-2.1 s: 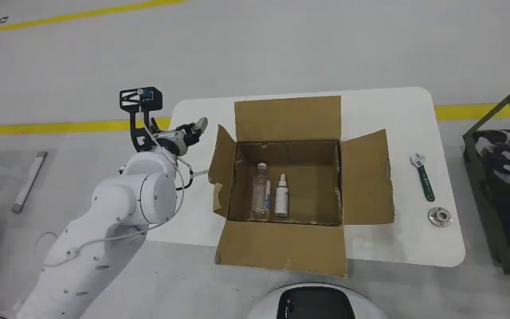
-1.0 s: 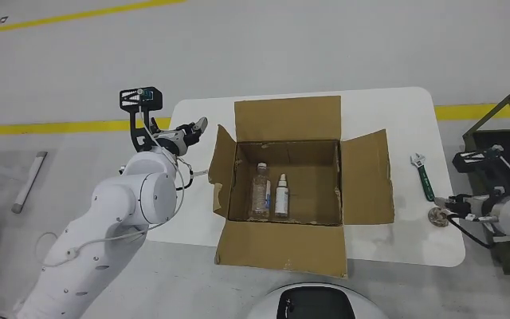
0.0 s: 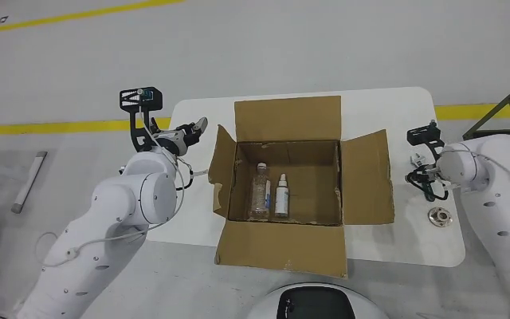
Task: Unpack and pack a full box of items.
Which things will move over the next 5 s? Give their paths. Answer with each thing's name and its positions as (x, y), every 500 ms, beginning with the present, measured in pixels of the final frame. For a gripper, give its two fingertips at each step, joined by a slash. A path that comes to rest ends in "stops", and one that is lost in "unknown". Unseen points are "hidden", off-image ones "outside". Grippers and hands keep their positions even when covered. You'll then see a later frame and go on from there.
green-handled adjustable wrench: (423, 177) (423, 177) (423, 177) (423, 177) (423, 177) (425, 176) (419, 159) (409, 144) (380, 145) (341, 171) (331, 175)
robot's right gripper: (403, 180)/(457, 170) (401, 180)/(453, 174) (409, 178)/(445, 175) (414, 177)/(435, 174) (416, 178)/(435, 176) (422, 178)/(426, 177) (409, 165)/(412, 165) (415, 137)/(415, 138) (373, 148)/(373, 148) (340, 171)/(341, 171) (321, 180)/(323, 180)

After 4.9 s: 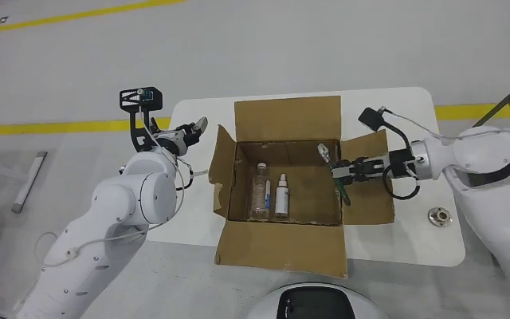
green-handled adjustable wrench: (334, 174) (321, 179) (307, 185) (294, 191) (294, 195) stops
robot's right gripper: (331, 175)/(332, 175) (294, 188)/(297, 189) (289, 189)/(292, 190) (290, 189)/(294, 190) (290, 195)/(294, 196) (280, 195)/(293, 195) (273, 179)/(293, 181) (363, 135)/(369, 139) (455, 169)/(455, 169) (446, 179)/(447, 179) (444, 197)/(445, 197)

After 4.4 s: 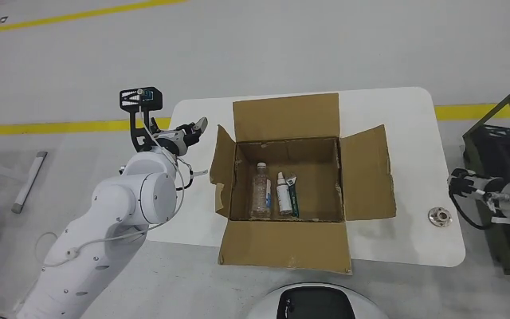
round metal flange: (440, 217) (440, 217) (440, 217) (440, 217) (440, 217) (440, 217) (440, 217) (415, 189) (391, 162) (347, 162) (312, 189)
robot's right gripper: (447, 179)/(447, 179) (443, 195)/(444, 195) (432, 204)/(456, 204) (426, 212)/(454, 208) (430, 213)/(457, 209) (427, 214)/(451, 211) (433, 213)/(440, 212) (425, 198)/(432, 199) (423, 135)/(424, 138) (335, 160)/(339, 158) (305, 185)/(310, 182)

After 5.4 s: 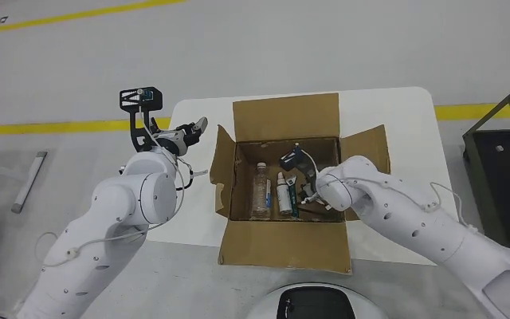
cardboard box: (291, 181) (291, 181) (291, 181) (291, 181) (291, 181) (302, 179) (312, 177) (316, 177) (316, 177) (312, 180) (306, 183)
green-handled adjustable wrench: (292, 196) (292, 196) (292, 196) (292, 196) (292, 196) (301, 195) (309, 193) (312, 193) (312, 193) (311, 195) (309, 197)
round metal flange: (308, 196) (308, 197) (308, 197) (308, 197) (308, 197) (316, 195) (324, 193) (328, 193) (328, 193) (326, 195) (324, 198)
clear plastic bottle: (261, 191) (261, 191) (261, 191) (261, 191) (261, 191) (269, 190) (280, 188) stops
small white spray bottle: (284, 195) (284, 195) (284, 195) (284, 195) (284, 195) (292, 193) (300, 192) stops
robot's right gripper: (302, 191)/(306, 188) (296, 193)/(310, 184) (337, 118)/(337, 118) (425, 131)/(430, 140) (393, 154)/(396, 165) (380, 168)/(380, 168) (405, 161)/(406, 161) (438, 150)/(464, 159) (433, 160)/(458, 166) (422, 154)/(422, 154) (355, 167)/(355, 167)

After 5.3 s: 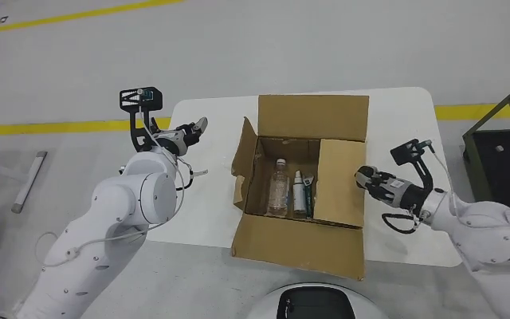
cardboard box: (305, 183) (305, 183) (305, 183) (306, 183) (306, 184) (306, 187) (306, 191) (305, 194) stops
robot's left gripper: (153, 127)/(209, 121) (172, 126)/(218, 134) (220, 150)/(221, 151) (252, 158)/(252, 158) (275, 176)/(276, 176) (267, 166)/(284, 182) (220, 151)/(265, 178) (187, 143)/(239, 156) (186, 141)/(239, 153) (187, 154)/(235, 178) (173, 187)/(215, 214)
robot's right gripper: (353, 175)/(353, 175) (365, 154)/(365, 154) (412, 136)/(412, 136) (389, 124)/(389, 124) (364, 106)/(364, 107) (366, 101)/(366, 101) (360, 113)/(360, 113) (345, 146)/(345, 146) (344, 152)/(344, 152) (345, 163)/(345, 163) (343, 162)/(343, 162)

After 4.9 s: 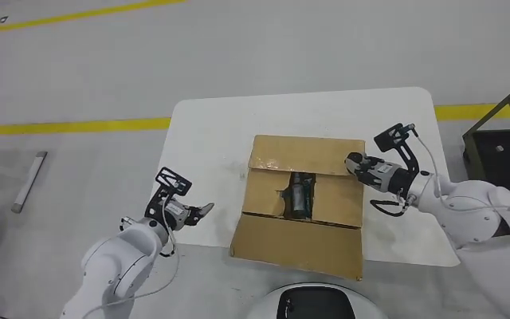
cardboard box: (304, 195) (304, 195) (306, 194) (309, 187) (309, 182) stops
robot's left gripper: (172, 182)/(215, 209) (194, 199)/(229, 236) (214, 201)/(239, 249) (221, 171)/(251, 217) (213, 153)/(253, 185) (208, 156)/(249, 185) (202, 155)/(245, 183) (216, 159)/(255, 189) (217, 156)/(256, 185) (208, 146)/(251, 175) (207, 147)/(250, 175)
robot's right gripper: (343, 162)/(343, 162) (342, 164)/(342, 163) (341, 160)/(341, 160) (350, 144)/(350, 144) (359, 130)/(359, 129) (332, 154)/(333, 153) (327, 156)/(327, 156) (327, 154)/(327, 153) (323, 164)/(323, 164) stops

